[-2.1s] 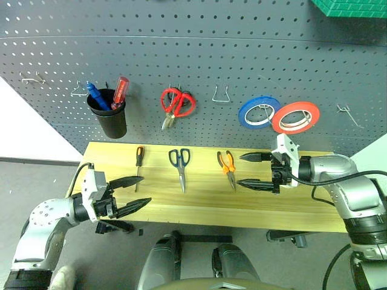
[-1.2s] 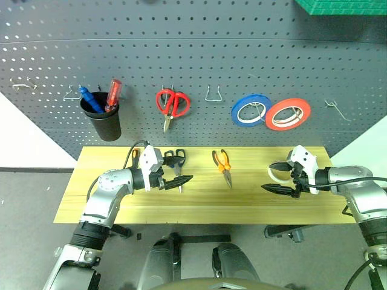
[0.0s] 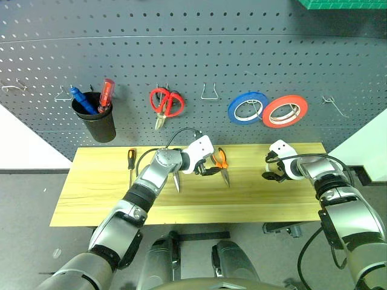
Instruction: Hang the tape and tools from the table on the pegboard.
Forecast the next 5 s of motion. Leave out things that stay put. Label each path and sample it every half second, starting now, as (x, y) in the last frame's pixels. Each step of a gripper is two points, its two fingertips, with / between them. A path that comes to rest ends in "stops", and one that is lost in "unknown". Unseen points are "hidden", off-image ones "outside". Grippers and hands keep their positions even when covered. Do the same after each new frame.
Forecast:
white tape roll: (278, 167) (278, 165) (281, 164) (285, 163) (319, 130) (337, 104) (332, 99) (324, 97) (319, 96) (315, 100) (307, 98)
orange-handled pliers: (223, 166) (223, 164) (223, 163) (223, 161) (221, 161) (218, 159) (218, 159) (217, 159) (218, 159) (217, 161) (213, 161)
blue-handled scissors: (175, 167) (175, 165) (175, 164) (174, 163) (174, 163) (171, 163) (171, 163) (170, 163) (171, 163) (170, 164) (165, 165)
black and orange screwdriver: (131, 169) (130, 167) (129, 165) (129, 163) (128, 164) (125, 165) (125, 165) (125, 165) (126, 166) (126, 168) (122, 172)
left gripper: (213, 155)/(222, 169) (216, 159)/(224, 172) (214, 161)/(222, 177) (210, 161)/(218, 180) (215, 156)/(222, 178) (218, 144)/(224, 167) (215, 140)/(221, 164) (212, 137)/(219, 160) (208, 137)/(216, 160) (195, 141)/(203, 162) (171, 151)/(180, 169)
right gripper: (269, 161)/(262, 175) (264, 162)/(256, 176) (270, 164)/(264, 173) (281, 168)/(276, 171) (309, 137)/(303, 139) (324, 112)/(317, 115) (319, 108)/(309, 111) (311, 105)/(297, 110) (310, 108)/(291, 117) (296, 143)/(279, 153) (244, 153)/(228, 162)

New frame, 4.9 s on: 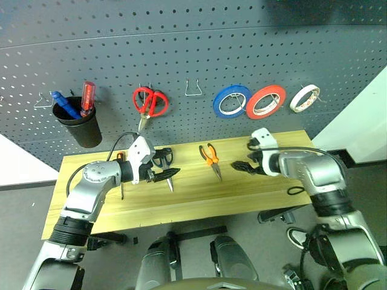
white tape roll: (305, 98) (317, 94) (332, 88) (334, 84) (335, 84) (345, 88) (336, 92) hidden (321, 96) (317, 96) (315, 95)
orange-handled pliers: (212, 161) (215, 157) (218, 153) (218, 150) (217, 147) (221, 155) (221, 133) (213, 66) (211, 35) (210, 36) (205, 52)
blue-handled scissors: (165, 166) (166, 161) (167, 155) (166, 153) (165, 153) (170, 153) (169, 155) stops
black and orange screwdriver: (122, 173) (122, 167) (122, 160) (119, 159) (119, 159) (123, 157) (123, 159) stops
left gripper: (172, 151)/(181, 169) (165, 153)/(175, 169) (162, 154)/(173, 170) (160, 156)/(171, 172) (159, 156)/(170, 172) (156, 156)/(167, 172) (157, 154)/(168, 173) (147, 129)/(160, 151) (135, 105)/(152, 126) (131, 99)/(149, 120) (132, 100)/(150, 122)
right gripper: (247, 156)/(231, 164) (232, 143)/(215, 151) (223, 140)/(209, 147) (218, 141)/(206, 148) (219, 144)/(210, 149) (223, 152)/(213, 158) (226, 127)/(214, 140) (221, 65)/(204, 82) (218, 36)/(199, 42) (216, 40)/(199, 40) (211, 55)/(195, 57)

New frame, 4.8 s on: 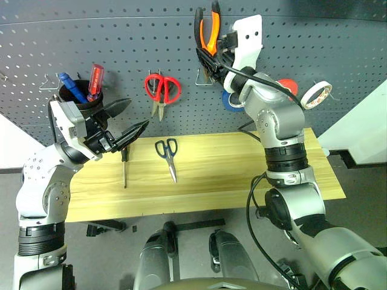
white tape roll: (316, 95) (313, 95) (311, 97) (307, 97) (303, 95) (310, 97) (316, 95) (318, 89) (322, 83) (327, 78) (331, 74)
orange-handled pliers: (207, 45) (203, 64) (202, 73) (201, 77) (199, 76) (206, 76) (210, 73) (208, 67) (208, 61) (209, 55) (210, 50)
blue-handled scissors: (169, 157) (167, 158) (167, 159) (167, 160) (166, 160) (170, 159) (172, 157) (170, 155) (170, 153) (170, 150) (169, 148)
black and orange screwdriver: (125, 162) (123, 163) (124, 165) (124, 166) (123, 166) (127, 165) (128, 163) (126, 161) (124, 158) (123, 155) (122, 152)
left gripper: (131, 100)/(149, 121) (132, 101)/(150, 123) (132, 114)/(148, 133) (136, 133)/(152, 147) (140, 145)/(156, 154) (144, 151)/(166, 157) (151, 152)/(176, 156) (155, 153)/(179, 155) (157, 154)/(178, 155) (160, 154)/(177, 153) (163, 153)/(175, 152)
right gripper: (213, 47)/(197, 48) (207, 68)/(193, 69) (215, 52)/(194, 63) (216, 89)/(202, 107) (217, 130)/(208, 148) (222, 134)/(214, 153) (229, 129)/(227, 151) (233, 131)/(233, 155) (233, 135)/(234, 158) (232, 137)/(234, 160) (232, 140)/(235, 164)

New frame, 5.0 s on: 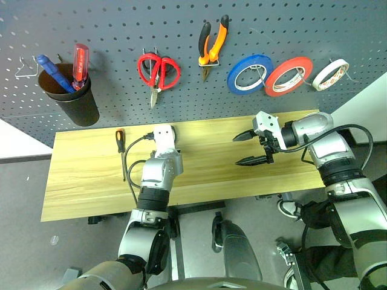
white tape roll: (331, 74) (326, 73) (321, 71) (320, 70) (322, 70) (320, 74) (310, 81) (292, 83) (284, 82) stops
orange-handled pliers: (210, 50) (205, 49) (200, 49) (199, 49) (201, 49) (202, 54) (198, 64) (189, 70) (183, 72) stops
blue-handled scissors: (169, 148) (168, 149) (166, 150) (173, 153) (165, 160) (157, 152) (160, 127) (152, 111) (148, 106) (146, 105) (145, 104)
black and orange screwdriver: (122, 152) (119, 154) (116, 155) (116, 156) (116, 155) (119, 157) (119, 163) (119, 168) stops
left gripper: (163, 153)/(175, 152) (164, 155)/(173, 154) (165, 156)/(172, 155) (173, 161)/(178, 161) (161, 169)/(165, 170) (151, 163)/(156, 165) (156, 142)/(163, 146) (150, 127)/(156, 130) (145, 120)/(150, 122) (144, 118)/(148, 119) (143, 117)/(148, 117)
right gripper: (232, 140)/(235, 164) (233, 140)/(236, 164) (235, 141)/(237, 165) (236, 140)/(237, 164) (235, 131)/(235, 155) (234, 117)/(235, 142) (236, 113)/(237, 139) (237, 113)/(238, 139) (238, 113)/(239, 139) (236, 103)/(236, 129) (233, 91)/(233, 118)

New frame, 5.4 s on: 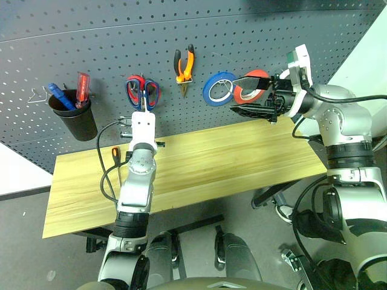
white tape roll: (287, 82) (287, 82) (286, 83) (284, 81) (288, 69) (297, 52) (298, 41) (293, 41) (289, 49) (287, 65) (291, 77)
orange-handled pliers: (184, 71) (183, 71) (185, 72) (182, 69) (179, 56) (175, 37) (169, 27) (164, 29) (167, 36) (178, 52) (189, 61)
blue-handled scissors: (145, 103) (143, 106) (147, 104) (147, 100) (139, 91) (131, 79) (122, 74) (117, 75) (123, 79) (137, 88) (148, 92)
black and orange screwdriver: (118, 167) (117, 167) (119, 167) (119, 163) (113, 158) (107, 153) (106, 153) (113, 167) (112, 180) (92, 152) (68, 83)
left gripper: (143, 115)/(148, 115) (126, 116)/(155, 116) (104, 137)/(140, 135) (90, 149)/(123, 147) (88, 149)/(117, 146) (90, 144)/(116, 138) (94, 142)/(110, 137) (104, 154)/(112, 152) (107, 165)/(116, 165) (89, 138)/(98, 138) (64, 69)/(75, 69)
right gripper: (232, 82)/(230, 108) (232, 82)/(229, 107) (228, 98)/(226, 122) (211, 109)/(207, 129) (201, 112)/(196, 130) (206, 117)/(199, 134) (214, 120)/(205, 138) (216, 116)/(208, 133) (209, 107)/(206, 127) (195, 96)/(198, 122) (188, 88)/(192, 115)

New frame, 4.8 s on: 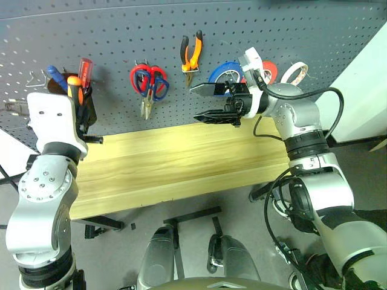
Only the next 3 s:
white tape roll: (294, 76) (287, 80) (285, 81) (282, 82) (280, 83) (267, 81) (251, 79)
orange-handled pliers: (190, 59) (187, 65) (186, 66) (185, 66) (183, 69) (171, 73) (157, 76)
blue-handled scissors: (149, 91) (146, 95) (147, 96) (148, 97) (145, 99) (136, 103) (124, 106)
black and orange screwdriver: (78, 112) (53, 39) (47, 39) (69, 86) (72, 88) (62, 96) (47, 105)
left gripper: (74, 100)/(85, 100) (48, 23)/(62, 21) (41, 31)/(53, 28) (39, 60)/(70, 55) (57, 86)/(92, 99) (104, 139)/(118, 164) (117, 152)/(126, 181)
right gripper: (189, 90)/(193, 117) (187, 85)/(192, 112) (190, 82)/(192, 109) (195, 81)/(197, 108) (210, 91)/(210, 115) (225, 105)/(223, 127) (227, 112)/(224, 132)

